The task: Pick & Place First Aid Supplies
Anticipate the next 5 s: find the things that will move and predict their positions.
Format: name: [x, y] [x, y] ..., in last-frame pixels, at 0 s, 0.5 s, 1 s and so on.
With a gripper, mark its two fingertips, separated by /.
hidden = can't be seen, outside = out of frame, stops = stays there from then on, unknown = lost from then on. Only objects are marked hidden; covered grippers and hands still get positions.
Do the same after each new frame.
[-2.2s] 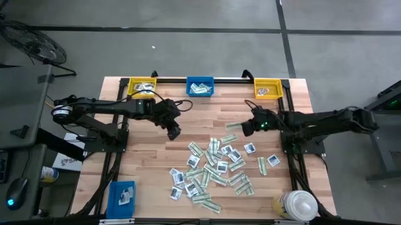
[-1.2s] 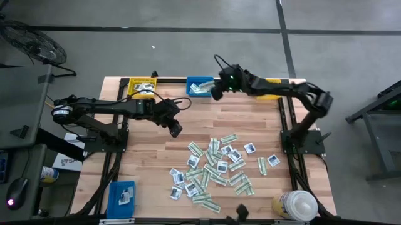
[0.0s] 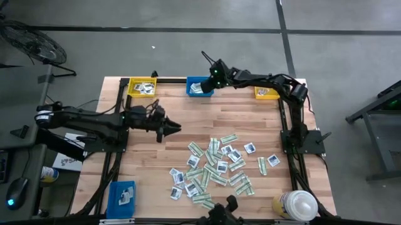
robot's left gripper: [181, 126]/[181, 129] [173, 126]/[173, 129] [168, 127]/[168, 130] [167, 129]/[167, 131] [167, 130]/[167, 133] stops
robot's right gripper: [208, 84]/[208, 84] [207, 84]/[207, 84] [207, 86]/[209, 85] [223, 86]/[227, 84] [249, 114]/[255, 111] [254, 142]/[260, 141] [252, 149]/[258, 149] [252, 150]/[258, 151] [250, 151]/[255, 151] [250, 152]/[253, 152] [253, 149]/[253, 149]

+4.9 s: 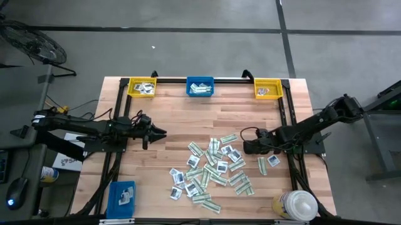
blue and white square packet: hidden [239, 133] [221, 119] [217, 111] [216, 110] [215, 112] [214, 114] [199, 117] hidden hidden hidden
robot's left gripper: [167, 133]/[167, 136] [167, 133]/[167, 136] [167, 121]/[168, 124] [181, 110]/[184, 117] [201, 110]/[206, 118] [210, 108]/[215, 116] [211, 114]/[211, 114] [203, 114]/[203, 114] [163, 143]/[163, 143] [133, 176]/[133, 176] [123, 192]/[123, 192]
robot's right gripper: [254, 150]/[254, 150] [242, 135]/[242, 135] [226, 120]/[226, 120] [221, 110]/[221, 110] [220, 110]/[220, 110] [218, 113]/[218, 113] [218, 115]/[218, 115] [221, 113]/[223, 110] [227, 113]/[230, 109] stops

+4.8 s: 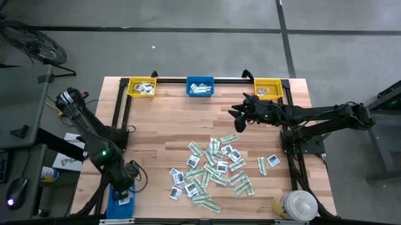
robot's left gripper: [120, 188]/[120, 188] [123, 192]/[123, 192] [119, 189]/[121, 195] [124, 175]/[127, 181] [159, 150]/[162, 156] [178, 136]/[181, 142] stops
robot's right gripper: [228, 111]/[231, 107] [228, 111]/[231, 107] [228, 114]/[231, 110] [223, 132]/[225, 127] [248, 140]/[252, 138] [262, 149]/[267, 147] [268, 153]/[274, 153] [269, 159]/[275, 159] [268, 161]/[274, 162] [269, 161]/[274, 162] [269, 161]/[270, 161]

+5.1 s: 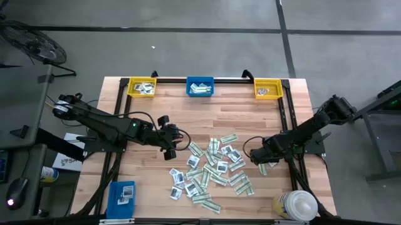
blue and white square packet: [272, 161] [269, 159] hidden [214, 139] [212, 141] [213, 141] [211, 137] [211, 136] [207, 132] [194, 131] hidden
robot's left gripper: [180, 133]/[182, 140] [180, 134]/[181, 140] [180, 134]/[182, 141] [194, 134]/[195, 141] [203, 130]/[203, 137] [206, 128]/[205, 135] [210, 131]/[209, 138] [210, 134]/[210, 135] [209, 133]/[209, 133] [174, 142]/[174, 142] [137, 173]/[137, 173]
robot's right gripper: [269, 161]/[270, 161] [268, 157]/[268, 157] [253, 149]/[253, 149] [218, 142]/[218, 142] [213, 144]/[213, 144] [215, 144]/[215, 144] [214, 140]/[214, 140] [213, 139]/[213, 139] [215, 131]/[213, 129] [222, 121]/[219, 115] [221, 119]/[219, 113]

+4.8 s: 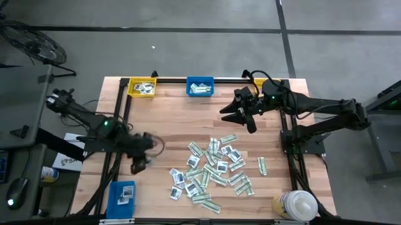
robot's left gripper: [148, 162]/[148, 162] [123, 188]/[123, 188] [123, 198]/[123, 198] [124, 196]/[125, 198] [118, 190]/[121, 193] [136, 163]/[138, 165] [150, 140]/[153, 142] [160, 135]/[163, 138] [165, 133]/[167, 135] stops
robot's right gripper: [221, 119]/[219, 113] [221, 119]/[219, 113] [221, 119]/[219, 113] [222, 122]/[221, 116] [224, 124]/[223, 118] [225, 120]/[229, 116] [234, 130]/[238, 128] [235, 135]/[239, 132] [231, 138]/[235, 136] [234, 142]/[237, 140] [236, 142]/[236, 141]

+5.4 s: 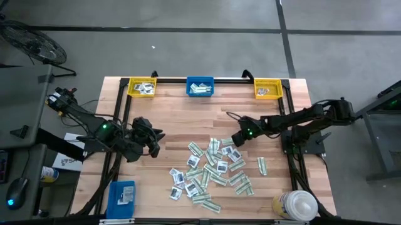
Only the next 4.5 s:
green and white wrapped bandage: [230, 141] [218, 114] [208, 93] [203, 88] stops
robot's left gripper: [163, 131]/[165, 134] [155, 123]/[157, 125] [158, 128]/[159, 130] [159, 134]/[159, 136] [159, 137]/[158, 139] [159, 139]/[158, 142] stops
robot's right gripper: [235, 137]/[235, 137] [221, 112]/[221, 112] [214, 88]/[214, 88] [204, 82]/[204, 82] [206, 83]/[206, 83] [207, 82]/[212, 81] [217, 107]/[220, 103] [215, 136]/[216, 130] stops

